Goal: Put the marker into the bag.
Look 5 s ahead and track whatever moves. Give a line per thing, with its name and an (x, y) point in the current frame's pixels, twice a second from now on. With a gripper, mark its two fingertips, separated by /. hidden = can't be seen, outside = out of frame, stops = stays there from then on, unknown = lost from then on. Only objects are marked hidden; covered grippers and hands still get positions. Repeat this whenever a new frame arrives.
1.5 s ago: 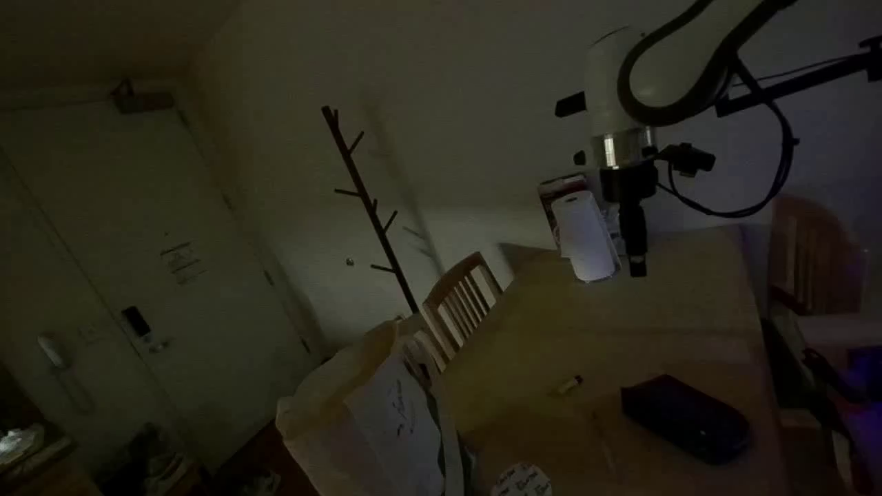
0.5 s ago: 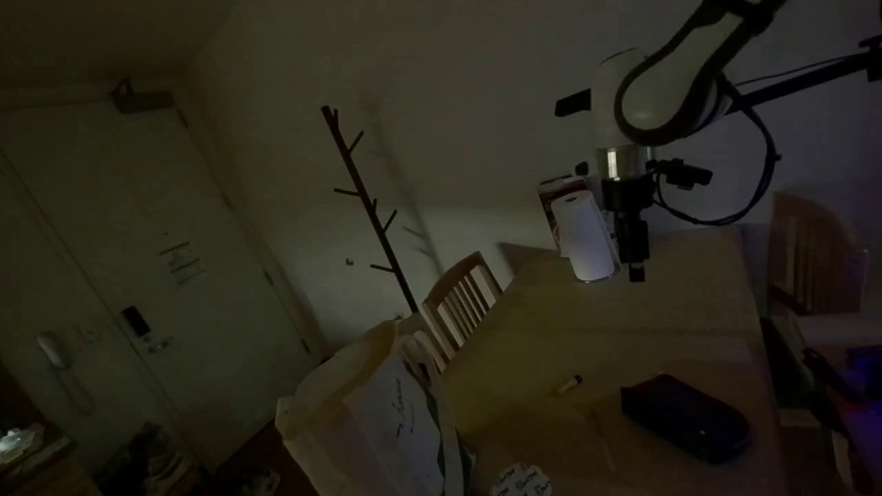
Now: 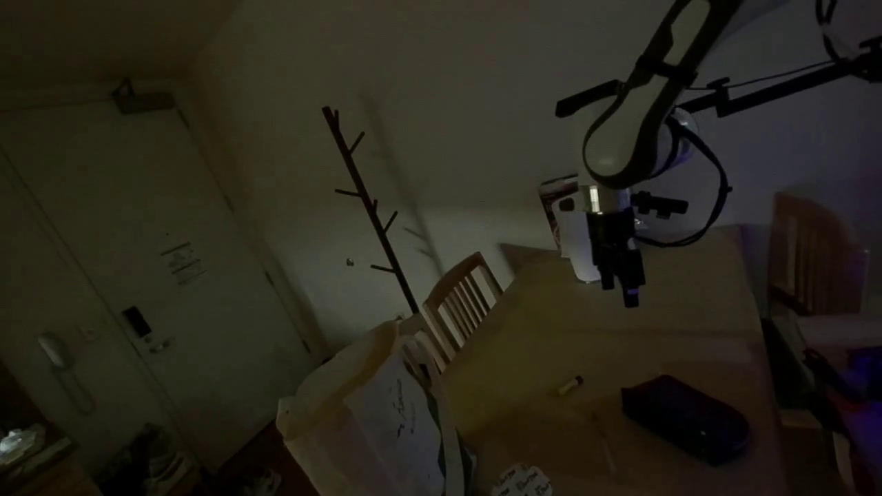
gripper: (610, 289)/(631, 306) (605, 301)/(635, 310) (589, 319)/(622, 321) (562, 320)/(595, 329) (566, 350)/(598, 359) (557, 347)/(588, 357) (548, 364)/(579, 377) (549, 369)/(577, 384) (553, 377)/(580, 394) (555, 384)/(569, 393) (557, 385)/(562, 388)

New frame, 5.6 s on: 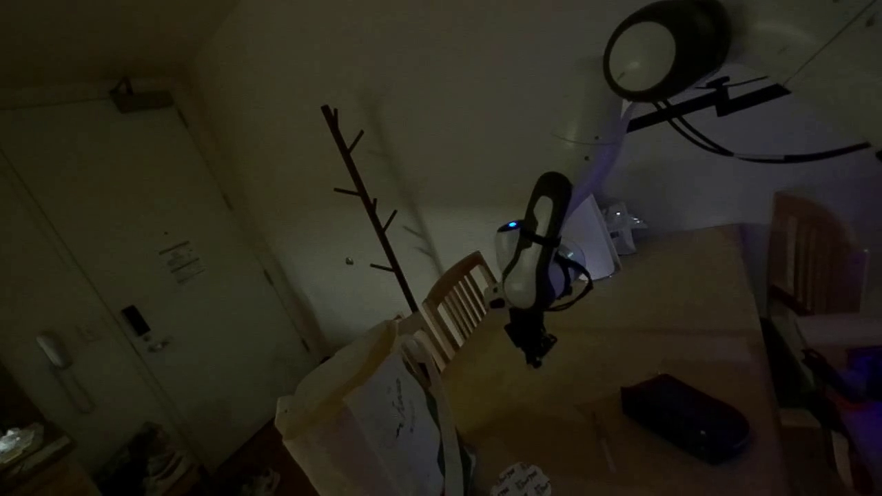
yellow marker with black cap: (537, 362) (516, 330) (502, 309) (491, 292) (480, 274) (456, 287) (431, 305) (408, 323) (401, 337) hidden hidden
gripper: (532, 364)/(538, 367) (506, 330)/(513, 331) (497, 294)/(505, 293) (494, 273)/(503, 274) (480, 274)/(489, 274) (428, 286)/(436, 285) (425, 296)/(433, 294) (408, 329)/(416, 325) (403, 331)/(408, 325) (400, 379)/(403, 372) (425, 364)/(427, 356)

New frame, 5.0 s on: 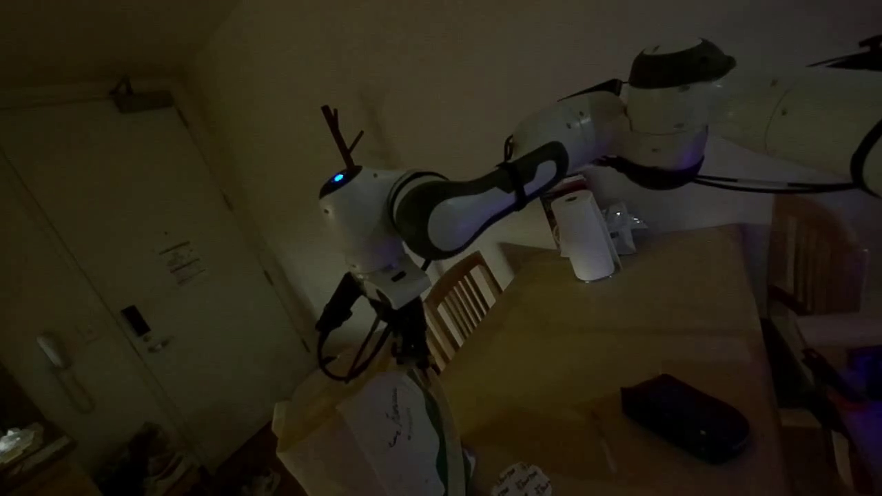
gripper: (425, 364)/(427, 356) (415, 328)/(417, 321) (421, 365)/(421, 356) (400, 367)/(400, 358) (386, 328)/(387, 320) (404, 368)/(404, 360) (408, 393)/(407, 384) (394, 378)/(393, 369) (385, 360)/(384, 352) (395, 369)/(394, 360) (398, 379)/(396, 357)

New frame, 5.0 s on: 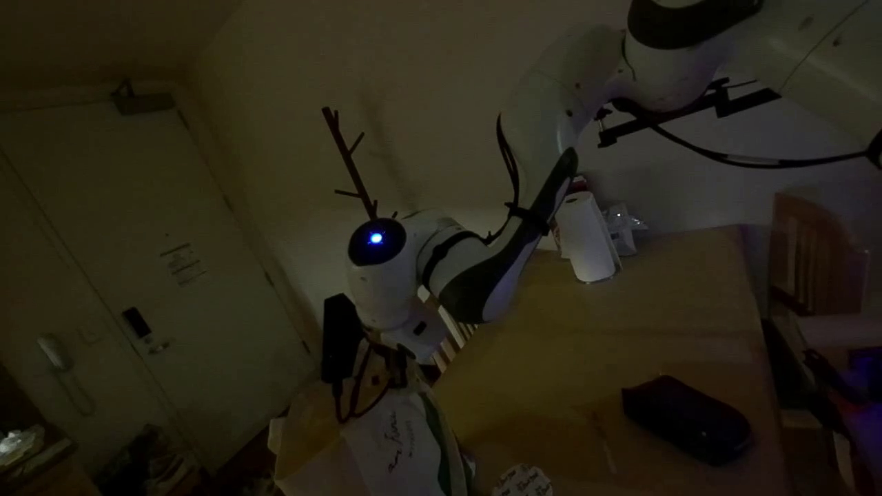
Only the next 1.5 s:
gripper: (398, 379)/(396, 357) (403, 369)/(403, 328) (393, 296)/(403, 257) (427, 257)/(441, 221)

